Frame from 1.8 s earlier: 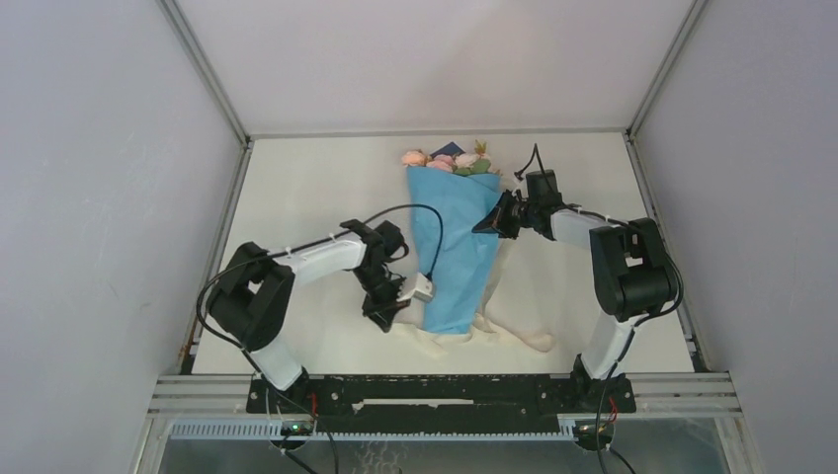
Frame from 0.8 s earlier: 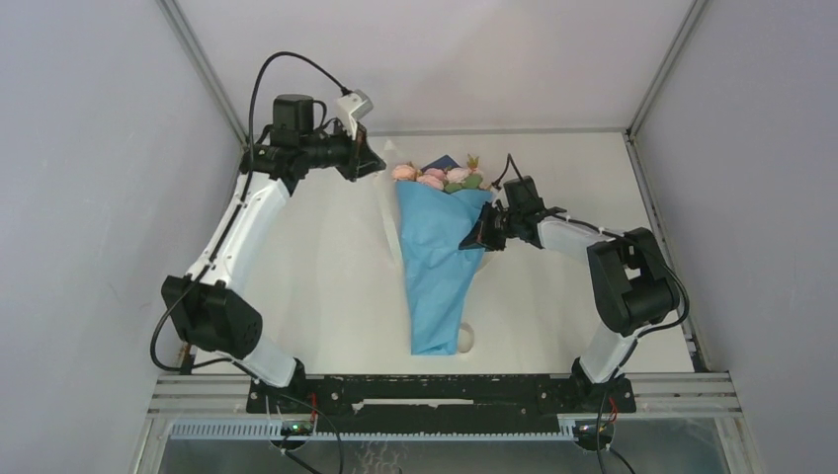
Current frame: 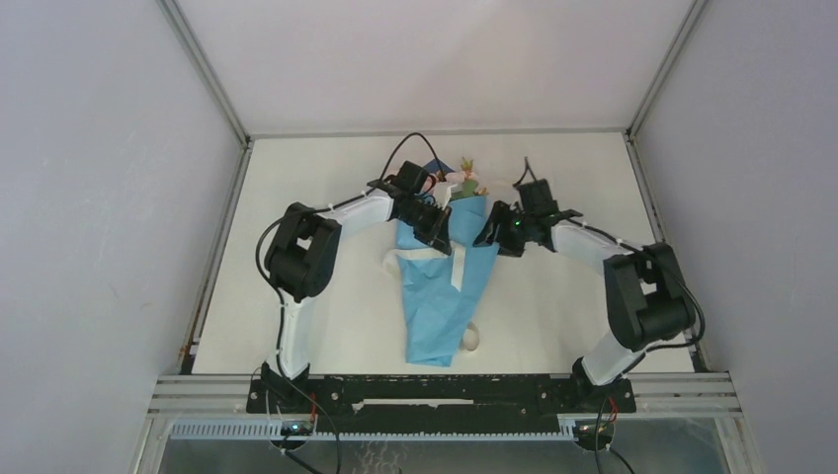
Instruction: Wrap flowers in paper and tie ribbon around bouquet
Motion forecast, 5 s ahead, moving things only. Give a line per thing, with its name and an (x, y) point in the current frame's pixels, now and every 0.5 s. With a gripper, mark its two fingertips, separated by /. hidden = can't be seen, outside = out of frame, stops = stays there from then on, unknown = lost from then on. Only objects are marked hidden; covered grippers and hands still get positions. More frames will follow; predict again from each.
cream ribbon: (440, 272) (450, 266) (454, 266) (448, 271) (443, 270) (440, 255) (447, 246) (449, 241) (440, 253) (435, 259) (433, 262)
robot's left gripper: (451, 254)/(451, 254) (451, 264)/(451, 264) (454, 252)/(454, 252) (458, 249)/(458, 249) (452, 240)/(452, 240) (427, 181)/(427, 181) (485, 197)/(485, 197) (476, 175)/(476, 175) (463, 195)/(463, 195) (423, 205)/(434, 230) (404, 231)/(405, 256)
robot's right gripper: (476, 244)/(491, 251) (513, 186)/(535, 194) (536, 227)/(536, 227) (469, 225)/(469, 225) (422, 257)/(422, 257) (437, 234)/(437, 234) (421, 216)/(423, 217) (452, 200)/(458, 205) (464, 234)/(471, 239) (455, 236)/(462, 241) (447, 234)/(450, 236)

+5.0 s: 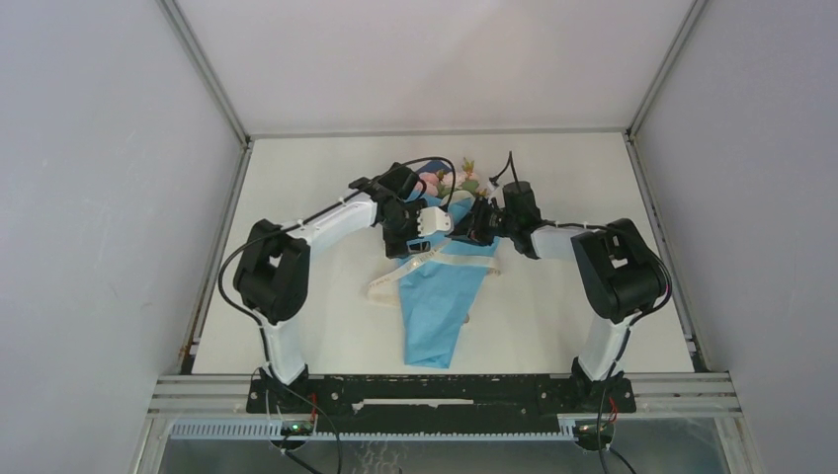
robot's left gripper: (404, 230)/(405, 257) (398, 248)/(398, 248) (428, 219)/(428, 219) (415, 192)/(415, 192) (403, 216)/(407, 242) (451, 248)/(444, 280) (448, 266)/(448, 266) (443, 253)/(443, 253) stops
robot's right gripper: (447, 234)/(449, 235) (445, 238)/(445, 238) (443, 254)/(443, 254) (448, 286)/(448, 286) (447, 285)/(447, 285) (448, 285)/(448, 285) (452, 280)/(453, 281) (480, 242)/(484, 245) (463, 265)/(471, 265) (461, 265)/(474, 266) (464, 270)/(467, 271)

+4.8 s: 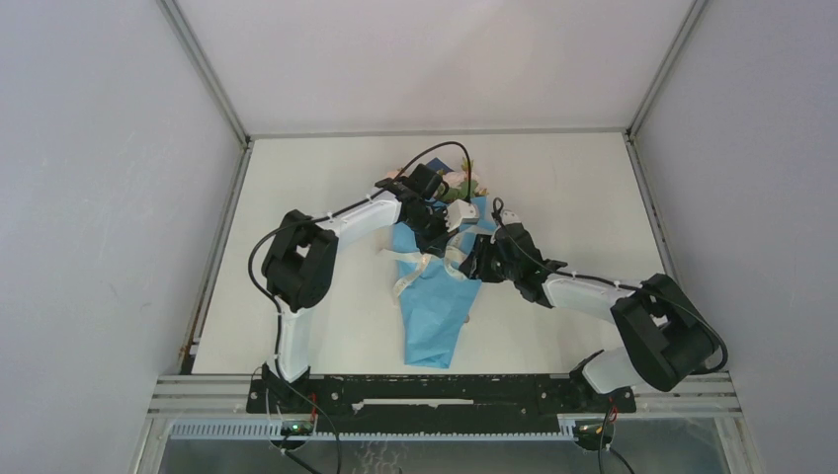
flower bouquet in blue paper: (439, 253) (439, 253) (439, 253) (439, 253) (439, 253) (439, 253) (434, 225) (430, 209) stops
cream ribbon: (436, 261) (436, 261) (436, 261) (433, 261) (433, 267) (442, 255) (451, 253) (444, 253) (427, 244) stops
robot's left gripper: (444, 256)/(444, 256) (430, 246)/(432, 267) (386, 234)/(384, 260) (385, 245)/(385, 245) (386, 231)/(386, 231) (372, 229)/(372, 229) (271, 244)/(271, 244) (263, 237)/(263, 237) (363, 196)/(373, 216) (423, 197)/(431, 229) (467, 217)/(468, 220)
robot's right gripper: (460, 268)/(472, 269) (467, 270)/(467, 270) (468, 271)/(468, 271) (456, 273)/(456, 273) (446, 284)/(446, 284) (481, 238)/(481, 238) (590, 256)/(590, 256) (566, 241)/(566, 241) (479, 199)/(479, 199) (468, 193)/(468, 193) (464, 196)/(464, 196)

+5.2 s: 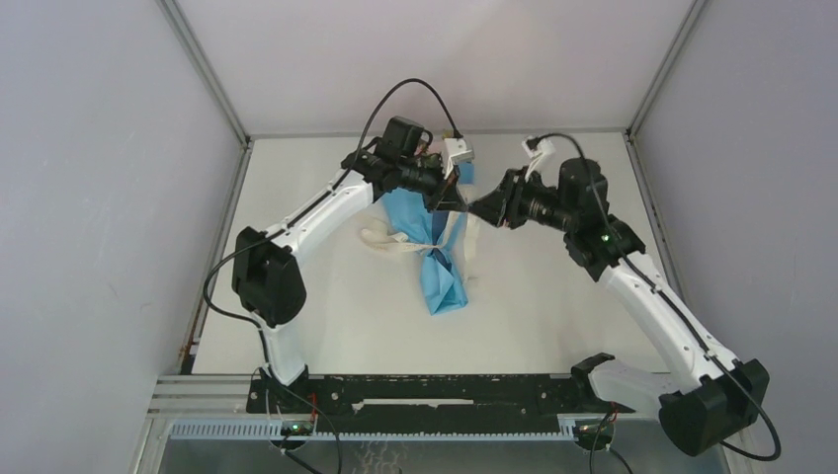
cream ribbon: (424, 238) (420, 229) (419, 225) (425, 232) (428, 236) (431, 237) (434, 237) (436, 236) (440, 238) (446, 244) (451, 251)
robot's left gripper: (466, 209)/(466, 209) (457, 198)/(457, 198) (459, 187)/(459, 187) (456, 195)/(456, 195) (456, 196)/(456, 196) (410, 209)/(417, 232) (369, 223)/(374, 237) (365, 236)/(375, 246) (359, 239)/(359, 239) (329, 243)/(329, 243) (331, 249)/(331, 249)
robot's right gripper: (467, 208)/(474, 206) (443, 269)/(443, 269) (437, 282)/(437, 282) (462, 222)/(478, 215) (448, 210)/(459, 203) (458, 207)/(458, 207) (463, 214)/(463, 214) (469, 212)/(469, 212) (487, 209)/(487, 209) (545, 225)/(545, 225) (574, 254)/(574, 254)

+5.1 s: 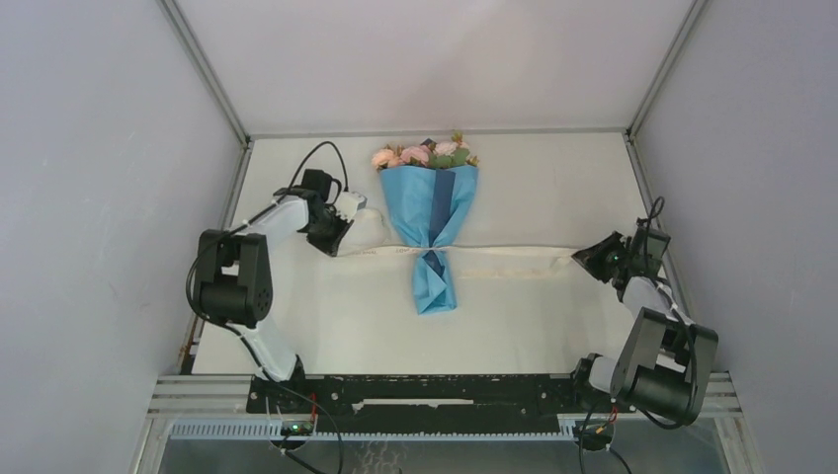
cream ribbon: (453, 253) (461, 258) (458, 253) (458, 253) (458, 256) (458, 259) (458, 259) (463, 260) (469, 260) (450, 249) (406, 235)
robot's left gripper: (335, 255)/(335, 255) (375, 244)/(375, 244) (380, 239)/(380, 239) (379, 234)/(381, 235) (339, 237)/(353, 259) (393, 227)/(406, 252) (409, 232)/(414, 244) (416, 242)/(416, 242) (413, 245)/(413, 245) (415, 249)/(415, 249) (419, 262)/(419, 262)
robot's right gripper: (573, 254)/(573, 254) (510, 232)/(527, 229) (397, 258)/(403, 241) (387, 247)/(387, 247) (395, 246)/(395, 246) (396, 240)/(396, 240) (397, 237)/(397, 237) (422, 238)/(429, 237) (536, 259)/(557, 270) (538, 244)/(538, 244) (371, 177)/(371, 177)

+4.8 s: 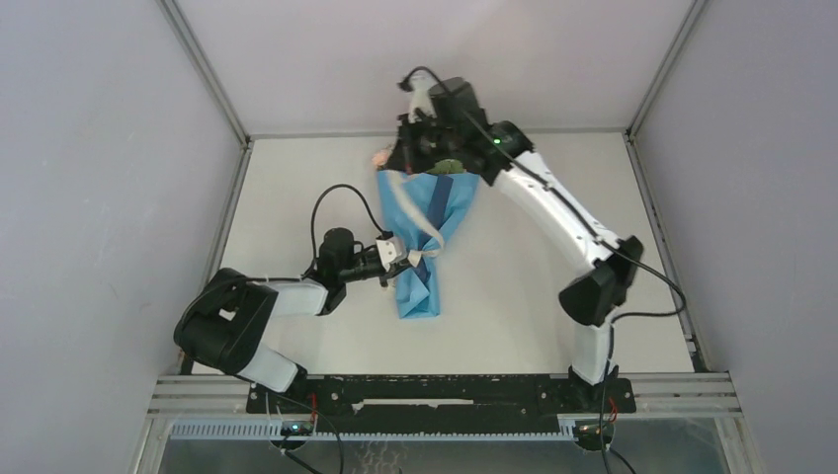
cream ribbon: (409, 225) (403, 247) (403, 251) (403, 253) (402, 253) (394, 251) (382, 247) (382, 247) (387, 251) (423, 279) (446, 280)
robot's left gripper: (420, 260)/(420, 260) (419, 262)/(419, 262) (418, 261)/(418, 261) (418, 261)/(418, 261) (418, 263)/(418, 263) (386, 212)/(399, 232) (341, 224)/(364, 229) (348, 235)/(348, 235) (368, 240)/(368, 240) (452, 310)/(452, 310) (502, 297)/(500, 306)
robot's right gripper: (393, 164)/(393, 164) (365, 216)/(389, 207) (425, 255)/(434, 234) (414, 264)/(419, 247) (413, 260)/(413, 260) (419, 252)/(419, 252) (418, 254)/(418, 254) (418, 256)/(418, 256) (419, 249)/(419, 249) (423, 243)/(423, 243) (426, 242)/(426, 242)

